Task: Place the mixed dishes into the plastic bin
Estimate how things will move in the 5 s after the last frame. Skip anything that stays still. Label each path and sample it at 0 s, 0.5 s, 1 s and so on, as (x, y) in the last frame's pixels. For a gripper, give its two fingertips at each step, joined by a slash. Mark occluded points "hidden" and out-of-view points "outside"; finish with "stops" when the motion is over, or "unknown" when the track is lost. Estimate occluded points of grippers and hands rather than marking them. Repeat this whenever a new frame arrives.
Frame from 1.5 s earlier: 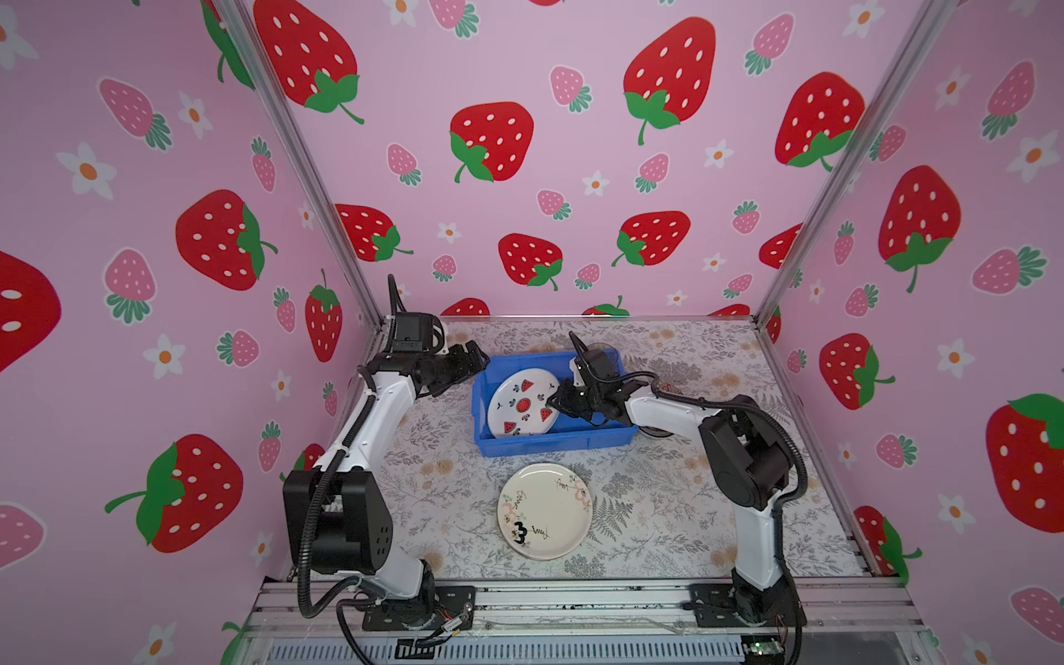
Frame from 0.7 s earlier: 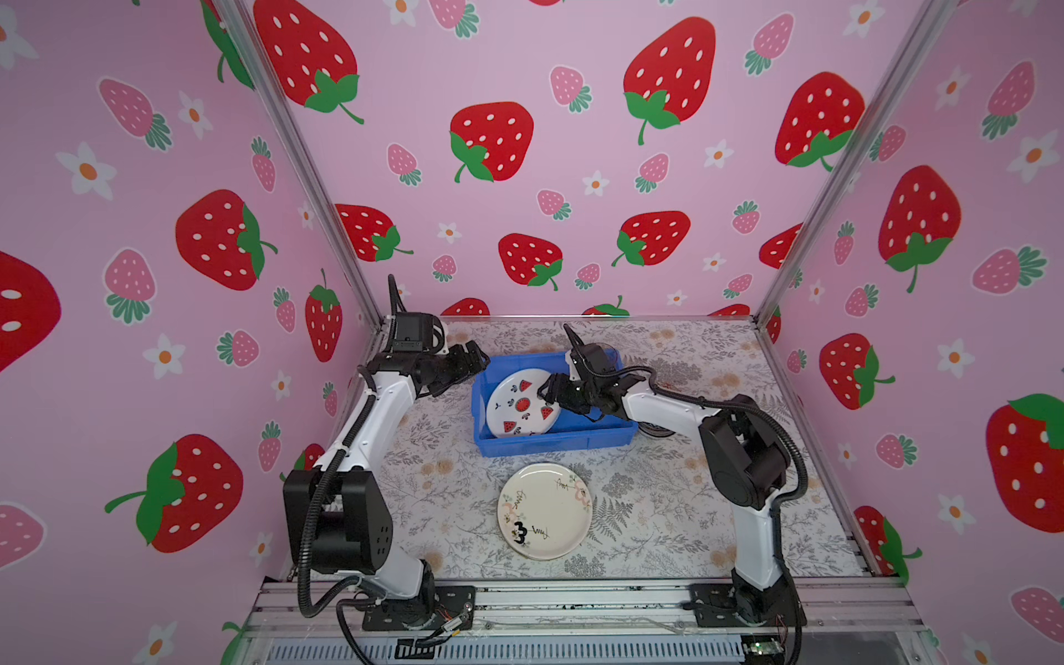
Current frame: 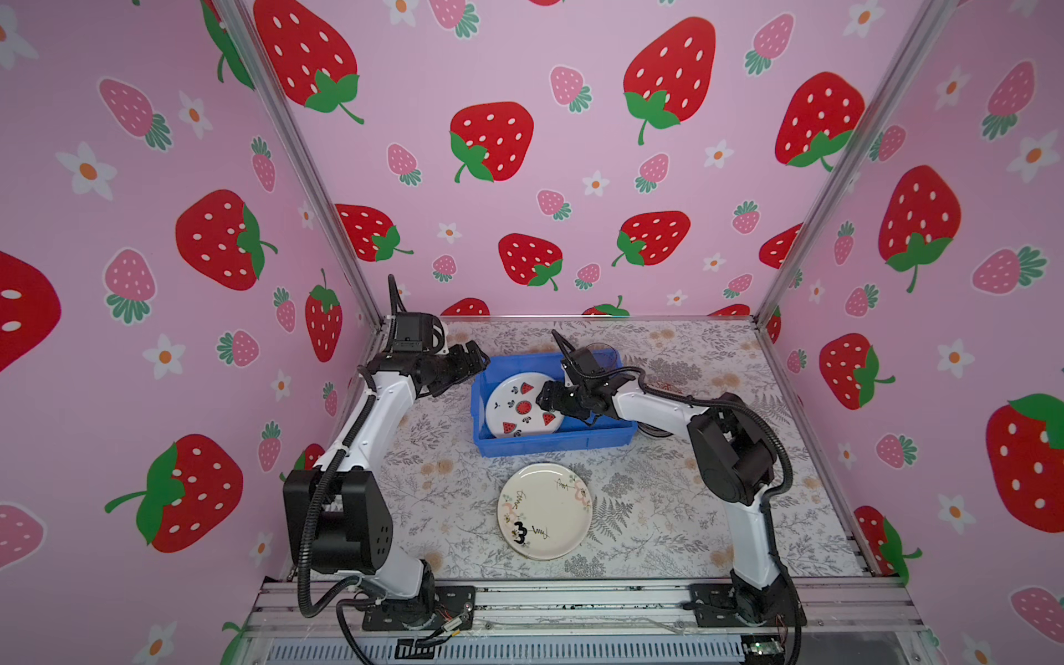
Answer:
robot's left gripper: (457, 378)/(489, 360) (457, 379)/(489, 362) (458, 380)/(489, 362) (454, 381)/(487, 363) (451, 400)/(485, 379) (448, 474)/(486, 450) (471, 502)/(509, 479) (482, 501)/(518, 480) (491, 501)/(525, 480) (497, 504)/(531, 484) (500, 507)/(535, 490)
robot's right gripper: (536, 398)/(559, 405) (532, 395)/(561, 401) (535, 403)/(564, 408) (528, 396)/(559, 396) (556, 392)/(590, 391) (589, 452)/(619, 451) (590, 491)/(614, 493) (580, 494)/(601, 497) (575, 499)/(595, 502) stops

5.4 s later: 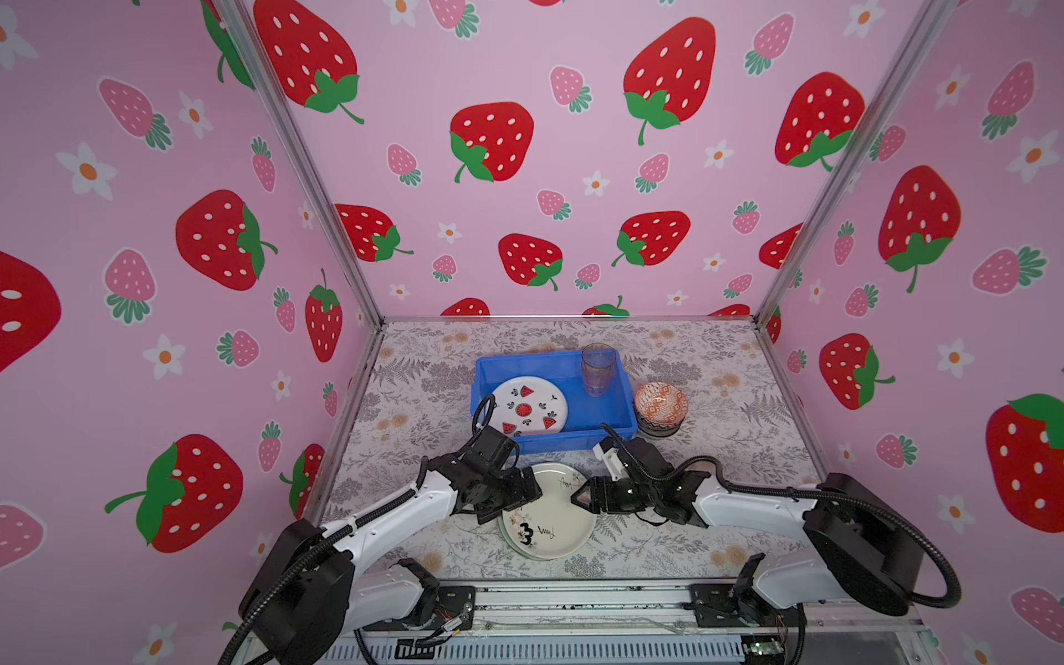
cream floral plate: (550, 509) (550, 509) (554, 507) (555, 505) (557, 507) (557, 484) (537, 427) (530, 401) stops
robot's left gripper: (504, 510)/(540, 493) (505, 509)/(542, 492) (509, 507)/(546, 491) (510, 505)/(547, 490) (514, 494)/(551, 479) (472, 464)/(509, 443) (437, 425)/(472, 401) (443, 381)/(475, 359) stops
robot's right gripper: (572, 499)/(589, 501) (580, 500)/(590, 501) (584, 498)/(591, 499) (586, 495)/(588, 496) (590, 496)/(591, 496) (591, 473)/(593, 473) (573, 419)/(575, 419) (557, 387)/(558, 388) (552, 390)/(554, 390) stops

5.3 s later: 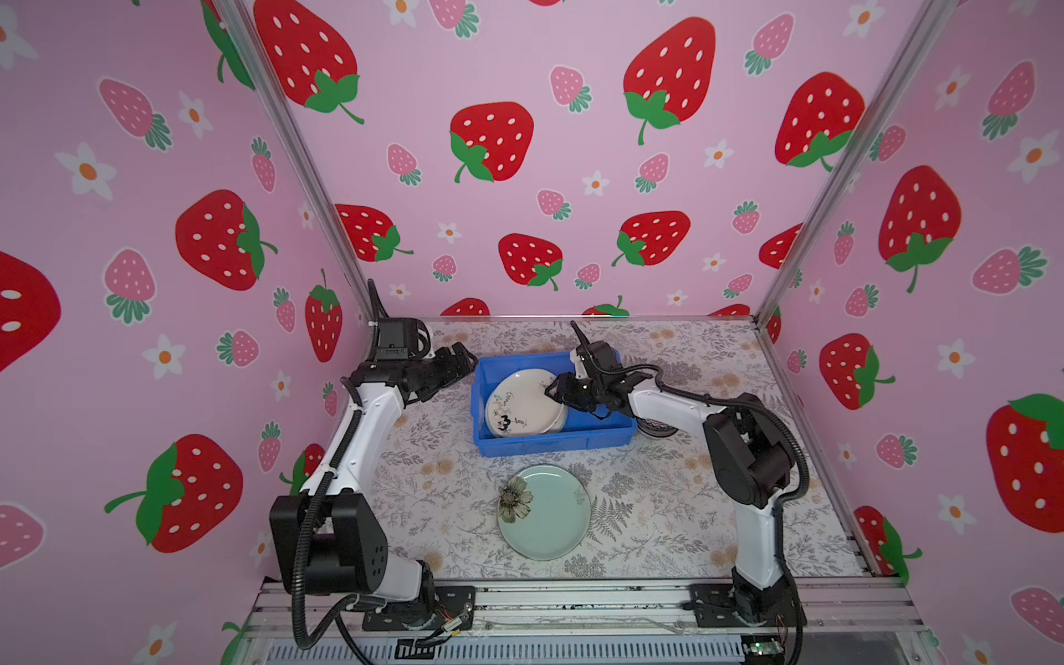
robot's left gripper: (445, 380)/(476, 361) (445, 381)/(476, 361) (445, 382)/(476, 362) (448, 391)/(478, 369) (447, 448)/(480, 423) (481, 516)/(514, 492) (493, 515)/(527, 492) (495, 516)/(530, 494) (502, 513)/(537, 493) (514, 507)/(550, 489) (520, 513)/(557, 496)
robot's right gripper: (545, 390)/(557, 396) (545, 393)/(565, 399) (538, 393)/(567, 398) (544, 386)/(580, 383) (582, 440)/(615, 433) (591, 488)/(616, 489) (579, 495)/(601, 498) (575, 499)/(596, 502) (574, 501)/(595, 504) (575, 501)/(596, 505) (584, 499)/(597, 502)

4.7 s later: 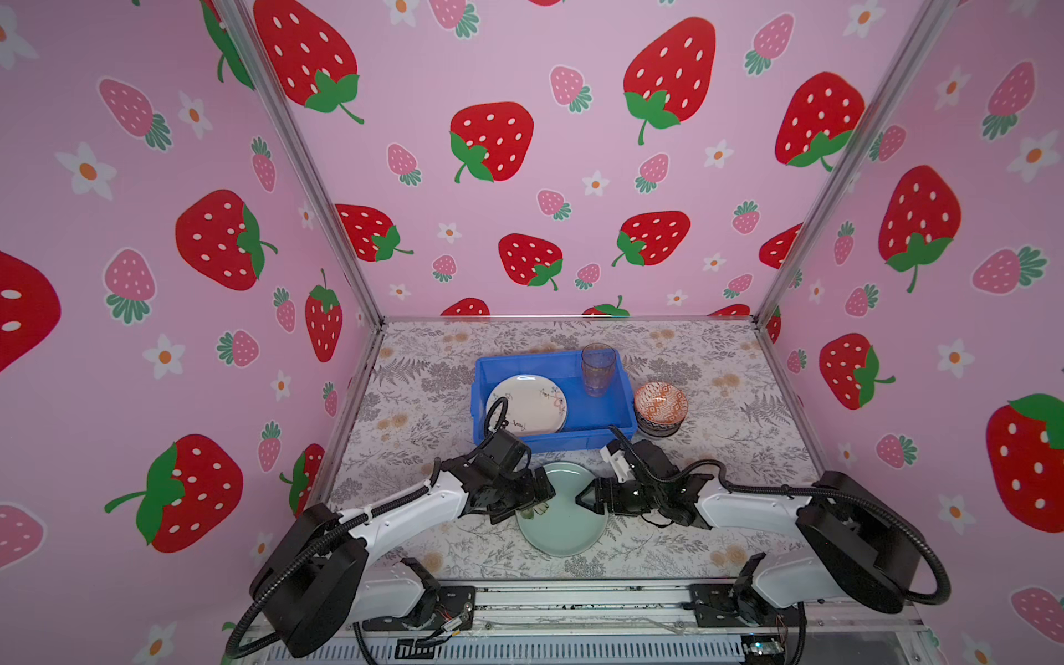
green plate with flower: (562, 509) (564, 507) (562, 505) (562, 506) (565, 508) (561, 506) (552, 497) (542, 477) (535, 442) (534, 406) (534, 394)
robot's left gripper: (517, 510)/(554, 493) (521, 513)/(558, 497) (517, 514)/(555, 497) (524, 492)/(560, 477) (502, 482)/(538, 464) (492, 480)/(528, 461) (478, 472)/(513, 451) (471, 464)/(505, 442) (476, 418)/(509, 397) (463, 385)/(498, 367) (466, 382)/(500, 366)
robot's right gripper: (576, 500)/(596, 504) (587, 497)/(597, 500) (591, 494)/(593, 495) (593, 493)/(595, 494) (596, 495)/(598, 495) (592, 493)/(594, 494) (584, 484)/(586, 485) (571, 469)/(573, 470) (567, 428)/(568, 429) (564, 394)/(566, 395) (561, 386)/(563, 387)

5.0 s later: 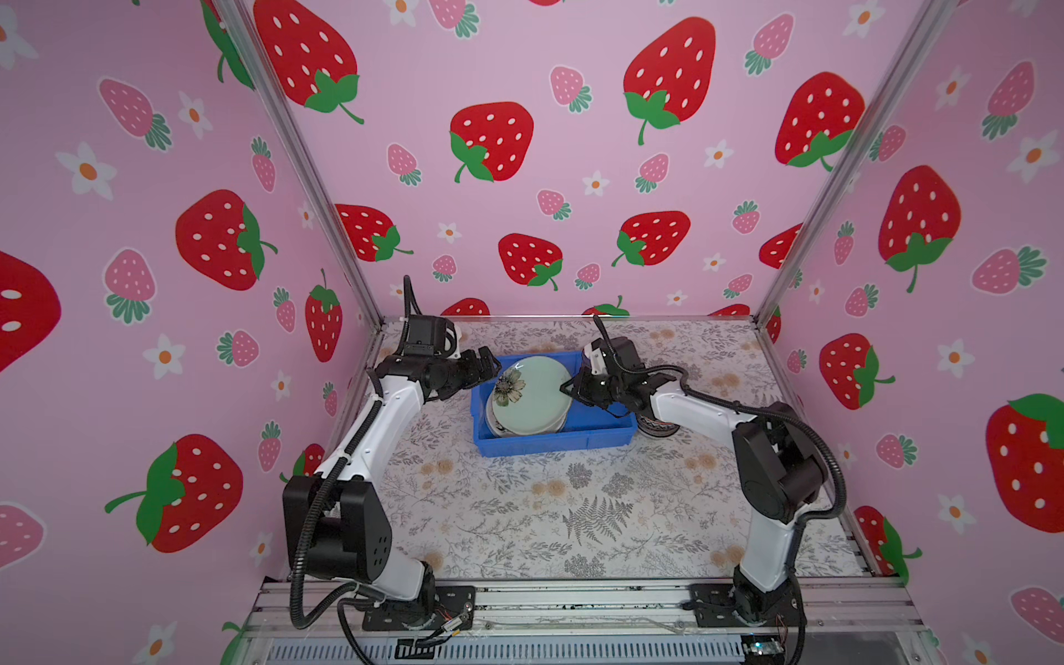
robot's left gripper: (466, 382)/(500, 366) (463, 380)/(497, 365) (463, 380)/(497, 365) (463, 380)/(496, 364) (463, 380)/(496, 364) (463, 381)/(496, 365) (463, 382)/(496, 366) (463, 382)/(496, 366) (467, 383)/(501, 367) (524, 383)/(562, 375) (573, 377)/(612, 373)
robot's right gripper: (561, 386)/(563, 387) (561, 387)/(563, 388) (557, 391)/(558, 392) (553, 391)/(555, 393) (549, 389)/(560, 395) (552, 390)/(564, 395) (554, 390)/(567, 395) (555, 377)/(574, 382) (573, 346)/(606, 352) (672, 359)/(706, 373) (683, 396)/(705, 406)

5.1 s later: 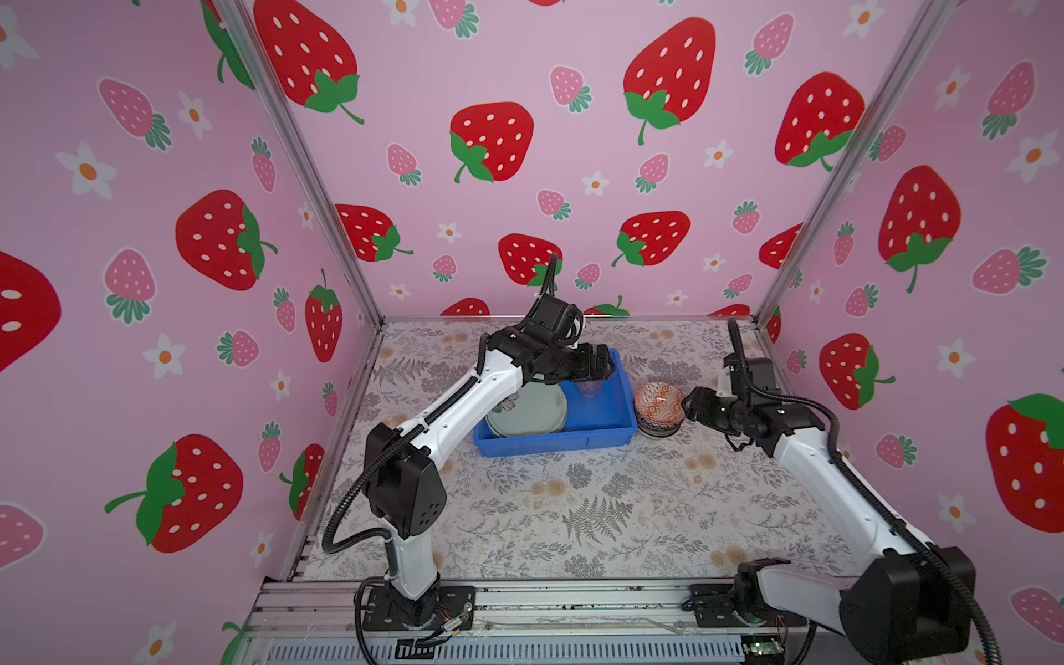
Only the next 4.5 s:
robot's left gripper: (576, 374)/(615, 369) (573, 379)/(611, 375) (565, 382)/(604, 379) (558, 386)/(597, 382) (554, 389)/(592, 385) (551, 392)/(590, 387) (550, 392)/(589, 387) (579, 392)/(619, 390) (600, 392)/(640, 390) (607, 395)/(633, 394)
robot's right gripper: (684, 400)/(703, 409) (679, 409)/(692, 415) (679, 405)/(688, 409) (680, 404)/(685, 406) (680, 403)/(684, 405) (682, 403)/(684, 404) (683, 401)/(685, 401) (688, 391)/(689, 392) (680, 393)/(681, 394) (663, 389)/(664, 389)

